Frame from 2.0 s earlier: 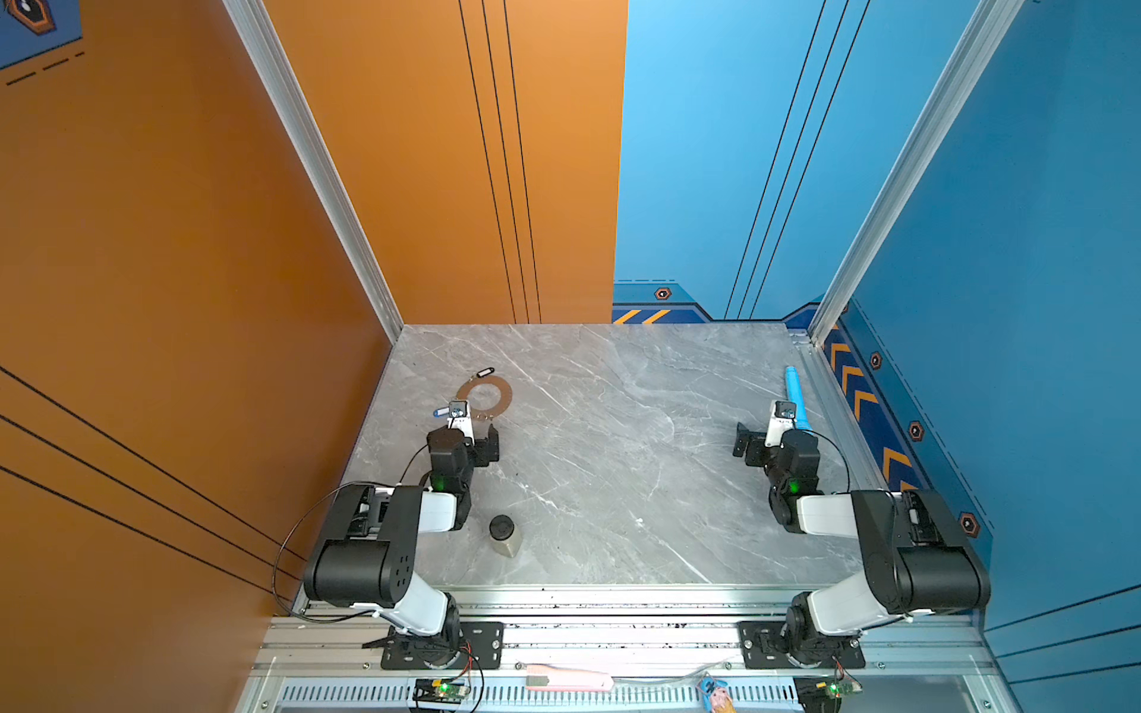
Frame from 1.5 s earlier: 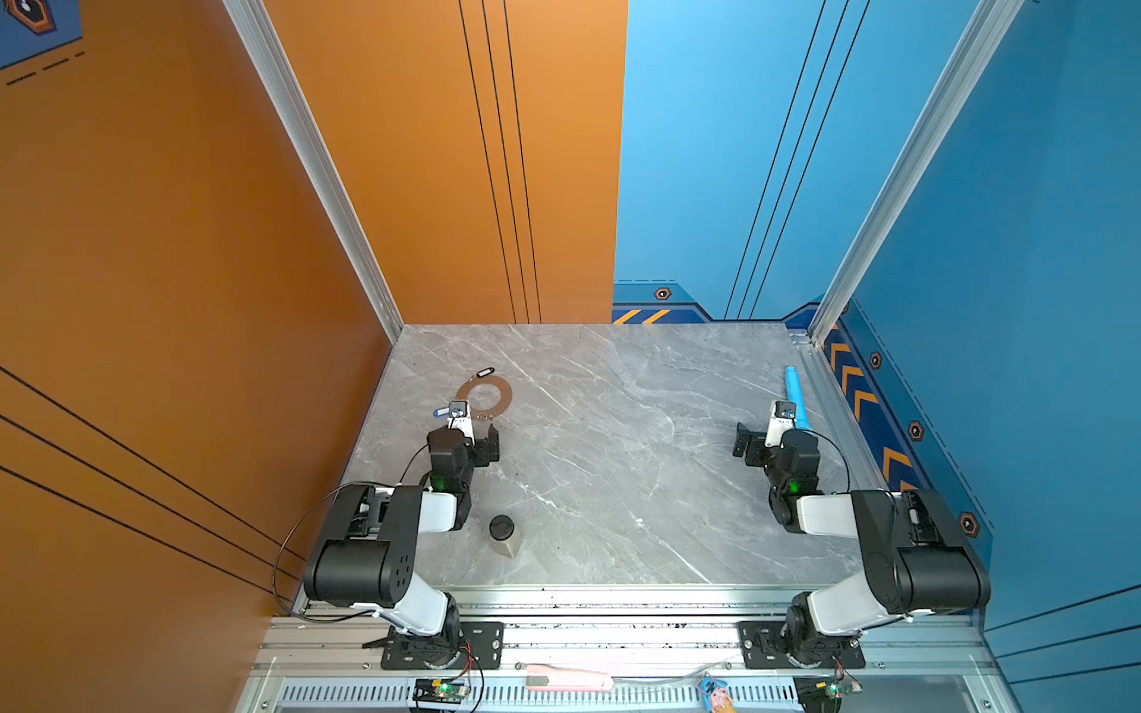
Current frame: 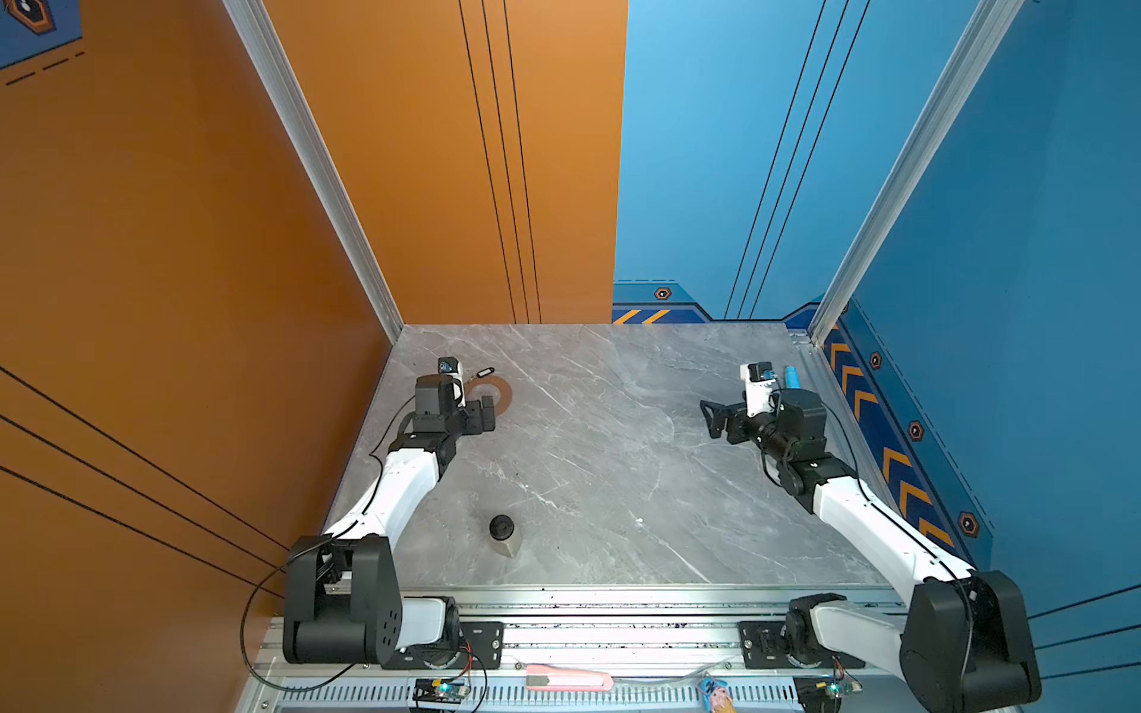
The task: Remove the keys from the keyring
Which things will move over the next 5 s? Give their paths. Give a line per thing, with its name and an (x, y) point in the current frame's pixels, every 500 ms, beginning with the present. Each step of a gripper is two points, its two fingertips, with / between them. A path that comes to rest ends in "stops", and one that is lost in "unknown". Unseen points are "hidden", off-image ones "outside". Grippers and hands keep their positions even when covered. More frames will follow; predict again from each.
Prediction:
flat metal keyring disc: (483, 396) (483, 396) (483, 396) (483, 396) (500, 395) (512, 393) (516, 392) (519, 390) (520, 390) (525, 396) (548, 415)
blue key tag: hidden hidden hidden (442, 412) (459, 416) (474, 420) (486, 424) (494, 426) (494, 426) (494, 425) (510, 431)
robot's left gripper: (445, 407)/(488, 403) (446, 396)/(485, 390) (446, 399)/(480, 390) (453, 395)/(481, 386) (463, 397)/(489, 389) (497, 410)/(523, 408) (498, 413)/(523, 411) (484, 387)/(509, 381) (487, 392)/(507, 390) (497, 397)/(512, 397) (515, 419)/(529, 422)
robot's right gripper: (702, 404)/(741, 395) (640, 422)/(672, 410) (598, 428)/(629, 418) (583, 421)/(612, 414) (588, 415)/(615, 411) (589, 420)/(615, 418) (590, 416)/(616, 414) stops

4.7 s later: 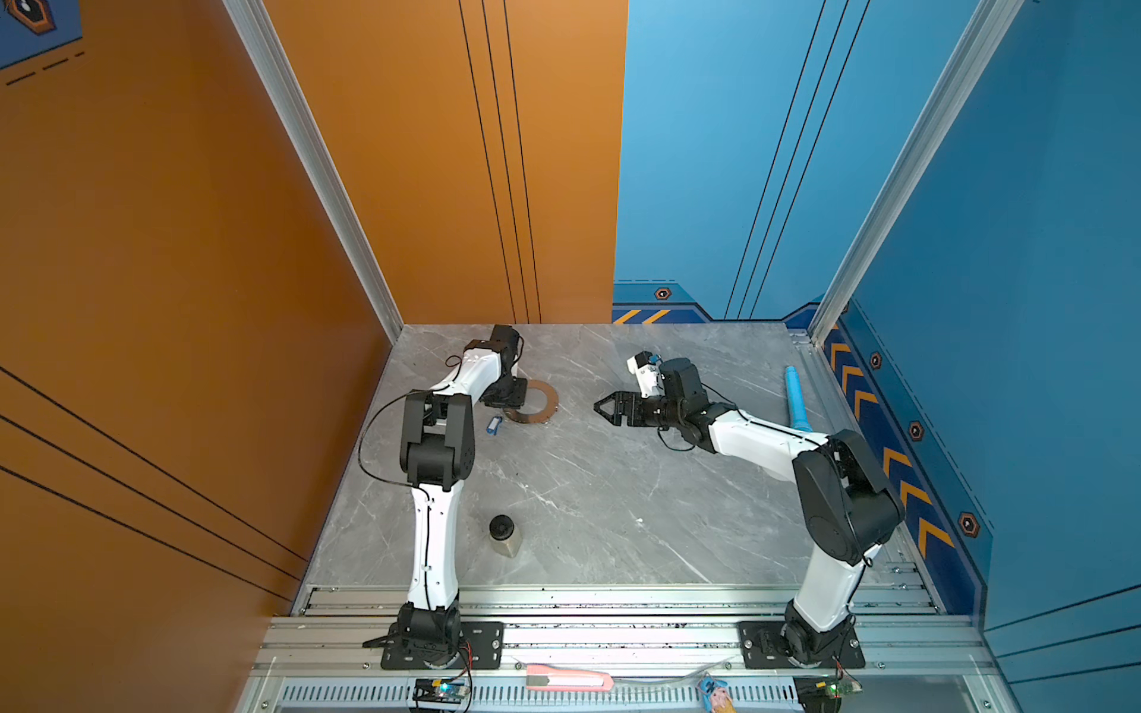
flat metal keyring disc: (530, 401) (564, 426) (583, 437) (587, 438) (588, 438) (589, 434) (595, 424) (593, 419) (591, 372) (600, 314) (602, 299)
blue key tag: (494, 424) (525, 438) (541, 444) (544, 446) (546, 446) (548, 447) (563, 440) (582, 436) (566, 404) (579, 361) (579, 350)
robot's left gripper: (503, 406)/(517, 407) (534, 430)/(548, 433) (557, 441)/(572, 442) (554, 439)/(573, 438) (560, 438)/(579, 435) (564, 432)/(580, 425) (577, 421)/(585, 416) (584, 419)/(585, 418) (577, 371)/(577, 371) (585, 318)/(586, 317) (588, 308)/(588, 307)
robot's right gripper: (596, 407)/(621, 408) (597, 415)/(620, 421) (604, 426)/(628, 435) (604, 435)/(627, 444) (597, 432)/(618, 442) (598, 432)/(618, 442) (600, 433)/(619, 443) (607, 432)/(627, 443) (628, 390)/(644, 404) (605, 360)/(611, 376) (606, 325)/(605, 331)

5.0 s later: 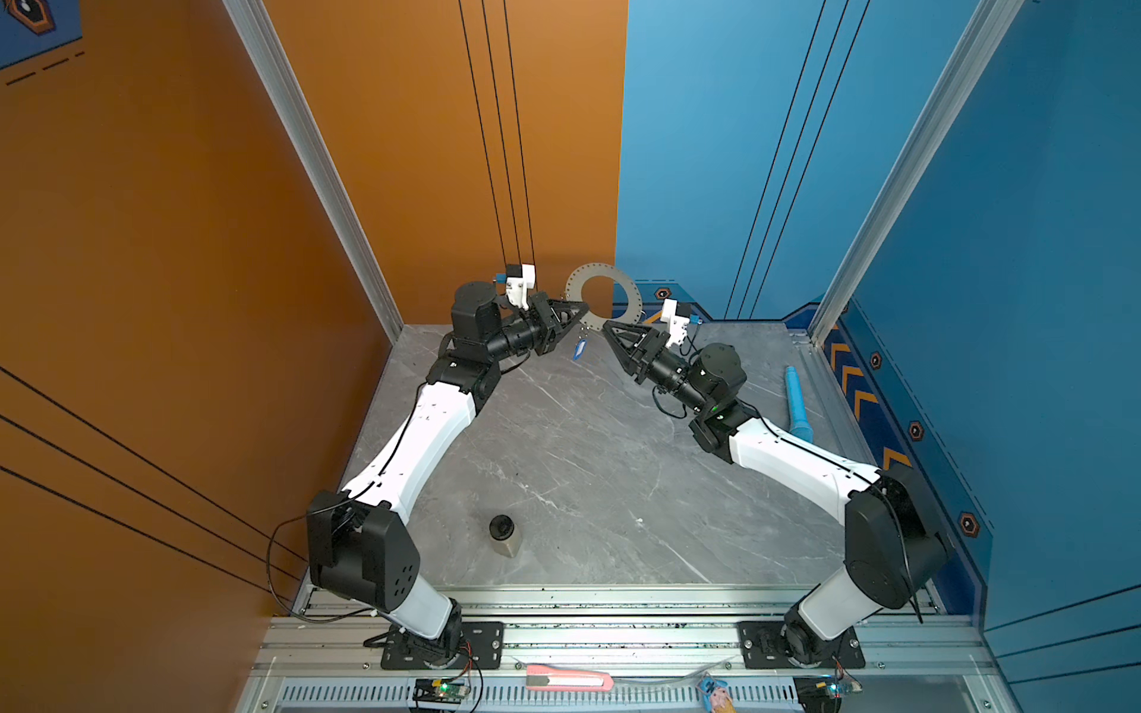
flat metal keyring disc: (603, 298) (604, 293) (607, 288) (608, 283) (605, 283) (603, 277) (604, 269) (604, 270) (611, 287) (598, 332) (578, 372)
blue key tag: (579, 349) (588, 345) (591, 343) (588, 337) (587, 340) (583, 334) (583, 328) (582, 326) (575, 334) (565, 351) (556, 362)
black key tag: hidden hidden (570, 317) (570, 314) (565, 314) (562, 309) (564, 306) (565, 306) (574, 320) (560, 369) (535, 408)
robot's left gripper: (588, 307)/(588, 307) (587, 303)/(587, 302) (574, 313)/(581, 303) (564, 346)/(579, 349) (574, 344)/(589, 360) (582, 334)/(592, 344) (584, 326)/(591, 332) (588, 325)/(588, 326) (579, 335)/(580, 336) (564, 354)/(565, 355) (557, 367)/(558, 368)
robot's right gripper: (605, 324)/(605, 330) (604, 315)/(603, 316) (605, 312)/(605, 312) (606, 309)/(606, 309) (603, 309)/(603, 310) (600, 304)/(600, 304) (603, 296)/(603, 296) (604, 297)/(604, 297) (611, 312)/(611, 312) (604, 346)/(605, 350) (586, 384)/(589, 391)

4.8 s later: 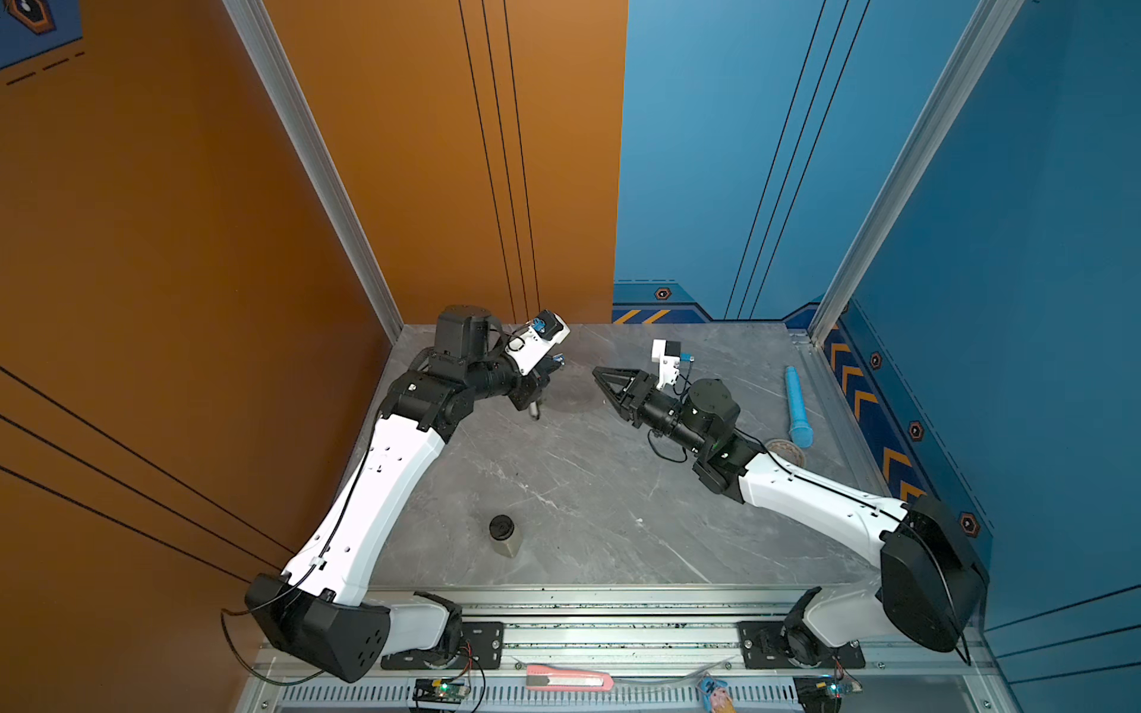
flat metal keyring disc: (579, 364) (574, 389) (573, 397) (564, 414) (557, 420) (563, 419) (570, 417) (572, 420) (562, 426) (560, 431) (563, 440)
blue key tag: (556, 360) (556, 365) (558, 365) (561, 368) (562, 370) (560, 368) (558, 365) (558, 367) (562, 378) (567, 390) hidden
black key tag: (535, 408) hidden hidden (538, 403) (557, 397) (564, 394) (567, 392) (562, 397) (565, 403) (572, 412) hidden
robot's left gripper: (558, 363)/(559, 364) (556, 368)/(557, 369) (556, 368)/(557, 369) (561, 370)/(561, 371) (565, 373)/(565, 374) (561, 370)/(561, 371) (560, 368)/(561, 369) (559, 369)/(560, 370) (566, 382)/(567, 383) (568, 388)/(568, 389) (568, 392)/(568, 393)
robot's right gripper: (595, 371)/(597, 378) (585, 387)/(591, 392) (597, 389)/(607, 380) (591, 396)/(598, 384) (572, 396)/(577, 383) (566, 388)/(569, 378) (565, 381)/(566, 376) (566, 381)/(566, 380) (567, 393)/(567, 392) (568, 398)/(568, 398) (568, 404)/(568, 403)

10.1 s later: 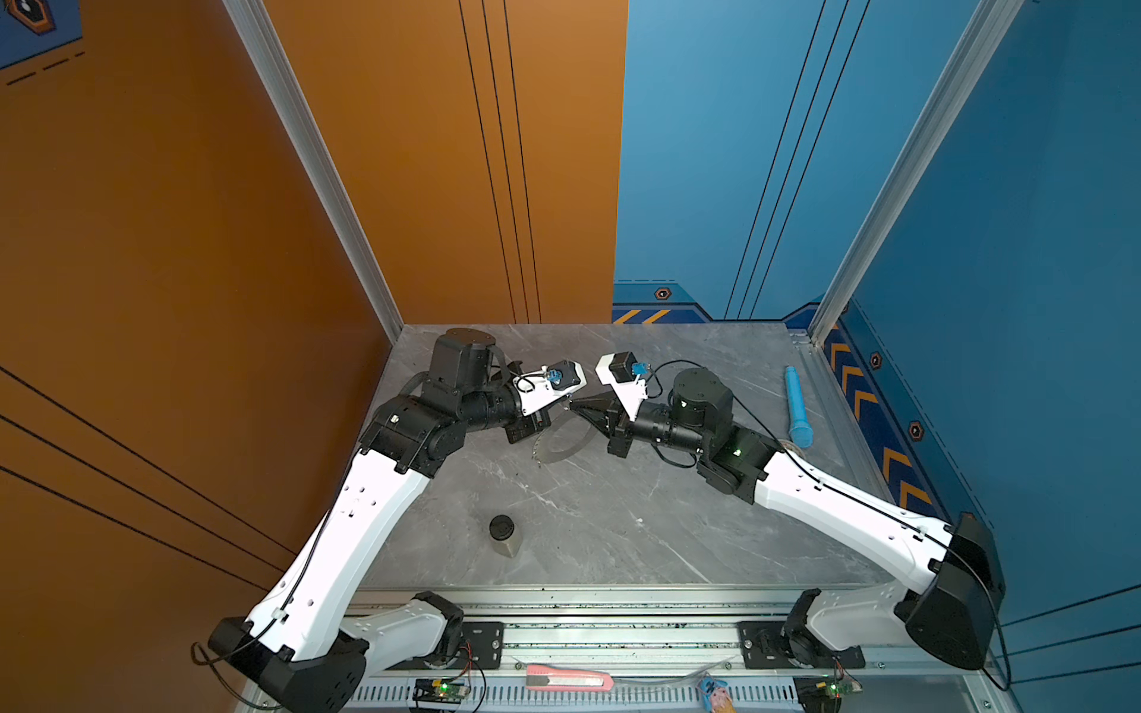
flat metal keyring disc: (565, 435) (567, 440) (569, 448) (571, 450) (565, 437) (572, 430) (570, 414) (565, 406) (556, 428) (558, 419) (549, 419)
blue key tag: hidden hidden hidden (559, 407) (559, 399) (562, 387) (560, 378) (556, 373) (553, 374) (546, 371) (542, 369)
robot's left gripper: (565, 395)/(566, 396) (567, 396)/(568, 397) (565, 403)/(565, 405) (561, 410)/(562, 412) (557, 402)/(558, 404) (562, 392)/(562, 394) (561, 384)/(561, 386) (558, 380)/(558, 381) (554, 376)/(555, 377) (546, 373)/(547, 375) (544, 373)/(544, 374)
robot's right gripper: (571, 406)/(571, 405) (573, 407)/(573, 406) (571, 416)/(572, 415) (571, 428)/(571, 427) (571, 414)/(571, 413) (576, 391)/(576, 391) (578, 373)/(578, 373) (577, 365)/(577, 365) (572, 373)/(576, 368) (555, 397)/(563, 379) (548, 393)/(555, 374)

